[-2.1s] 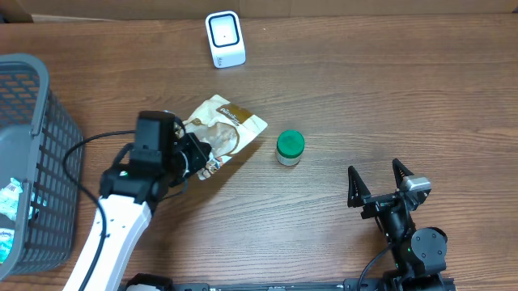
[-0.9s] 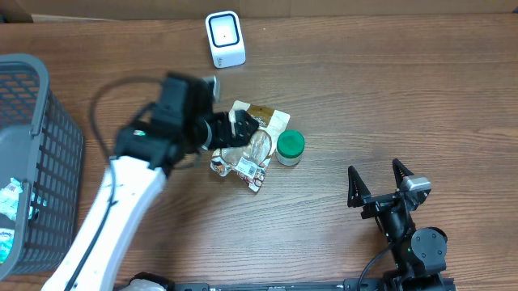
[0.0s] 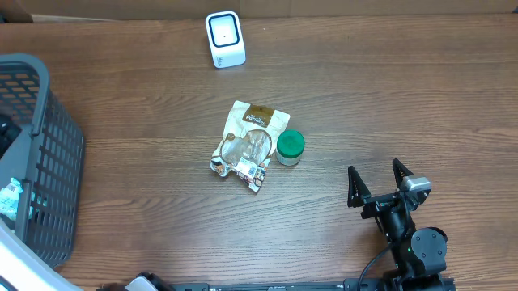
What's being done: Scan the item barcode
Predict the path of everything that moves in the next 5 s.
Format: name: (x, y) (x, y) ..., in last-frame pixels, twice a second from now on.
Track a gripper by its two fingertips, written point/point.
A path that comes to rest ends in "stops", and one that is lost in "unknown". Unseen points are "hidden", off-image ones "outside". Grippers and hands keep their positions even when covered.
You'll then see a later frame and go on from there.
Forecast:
crinkled teal packet: (16, 200) (16, 200) (16, 200) (17, 199) (15, 180) (10, 153) (42, 141) (132, 153) (190, 160) (200, 160) (202, 160)
robot's left gripper: outside/(1, 125) outside outside/(18, 181) (3, 218)/(36, 192) (21, 203)/(21, 202) (19, 173)/(19, 173) (26, 89)/(26, 89) (155, 126)/(155, 126) (192, 154)/(192, 154) (193, 161)/(221, 153) (167, 108)/(202, 101)

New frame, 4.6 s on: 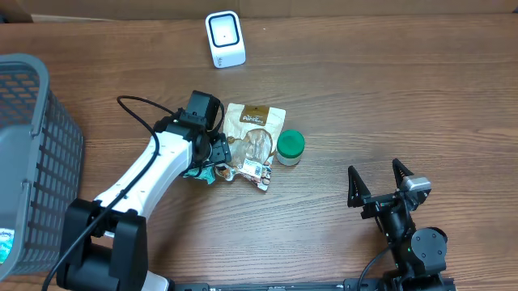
teal tissue pack: (3, 244) (3, 244) hidden hidden hidden hidden hidden hidden hidden (11, 194) hidden
robot's left gripper: (193, 162)/(221, 154) (150, 95)/(183, 86) (1, 127)/(26, 103) outside outside/(1, 205) outside/(8, 212) (0, 246)/(25, 223) outside/(20, 229) (11, 235)/(12, 235) (16, 184)/(16, 184) (31, 88)/(32, 87)

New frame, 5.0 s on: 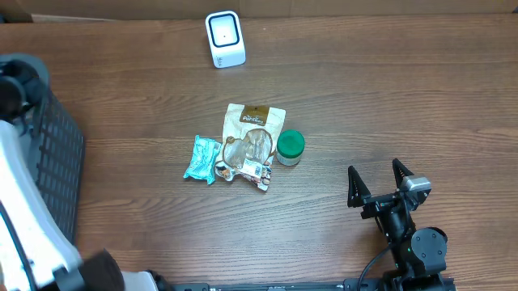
beige and brown snack pouch: (250, 145) (250, 145) (250, 145) (253, 147) (256, 152) (260, 150) stops
jar with green lid: (290, 148) (290, 148) (290, 148) (290, 148) (292, 147) (299, 147) stops
crinkled teal packet: (202, 160) (202, 160) (203, 160) (207, 163) (219, 169) stops
teal tissue pack: hidden hidden (182, 157) (195, 159) (208, 159) (206, 155) stops
robot's left gripper: (31, 88)/(32, 87) (143, 108)/(143, 108) (185, 149)/(185, 149) (196, 151)/(196, 151) (213, 152)/(217, 152) (184, 112)/(226, 109) (33, 110)/(85, 83) outside outside outside outside

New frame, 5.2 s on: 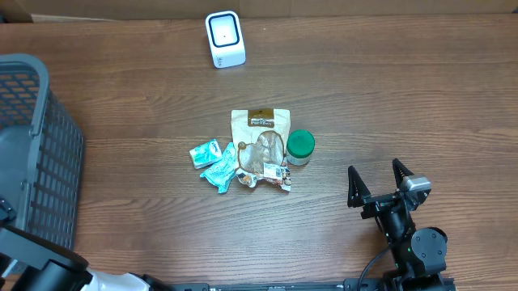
crinkled teal packet: (220, 168) (220, 168) (220, 168) (220, 168) (220, 168) (220, 168) (220, 168) (220, 168) (220, 168) (221, 169) (236, 171)
teal tissue pack: (206, 154) (206, 154) (206, 154) (206, 154) (206, 154) (206, 154) (206, 154) (206, 154) (206, 154) (209, 153) (230, 151)
orange tissue pack: hidden hidden hidden hidden hidden hidden hidden (134, 127) (167, 156) (186, 165) (207, 164)
robot's left gripper: outside outside/(5, 227) outside outside outside (28, 190)/(28, 190) outside (106, 95)/(106, 95) (180, 145)/(180, 145) (187, 153)/(187, 153) (215, 150)/(216, 149)

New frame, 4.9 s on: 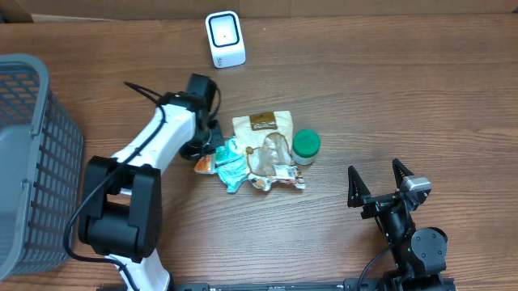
beige and brown snack pouch: (268, 151) (284, 152) stops
jar with green lid: (306, 147) (325, 146) stops
crinkled teal packet: (233, 171) (247, 171) stops
teal tissue pack: (227, 151) (239, 150) stops
robot's left gripper: (208, 151)/(209, 151) (198, 161)/(227, 154) (164, 137)/(205, 130) (97, 108)/(144, 98) (75, 111)/(119, 97) stops
robot's right gripper: (351, 170)/(391, 161) (351, 170)/(391, 161) (351, 170)/(391, 161) (351, 170)/(391, 161) (351, 170)/(391, 161) (351, 170)/(391, 161) (351, 170)/(391, 161) (342, 175)/(379, 161) (340, 143)/(381, 135) (317, 133)/(352, 132) (303, 151)/(336, 139)

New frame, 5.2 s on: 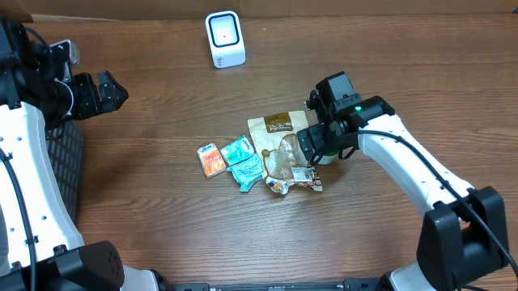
jar with green lid: (325, 146) (325, 149) (325, 151) (325, 152) (325, 152) (324, 152) (325, 150) (328, 146) (329, 146) (333, 147) (337, 148)
robot's right gripper: (304, 150)/(338, 136) (309, 153)/(344, 140) (306, 147)/(342, 135) (310, 139)/(349, 142) (310, 141)/(346, 150) (314, 146)/(340, 151) (315, 152)/(336, 142) (317, 144)/(348, 129) (313, 137)/(345, 141) (321, 139)/(344, 142) (327, 137)/(347, 126)

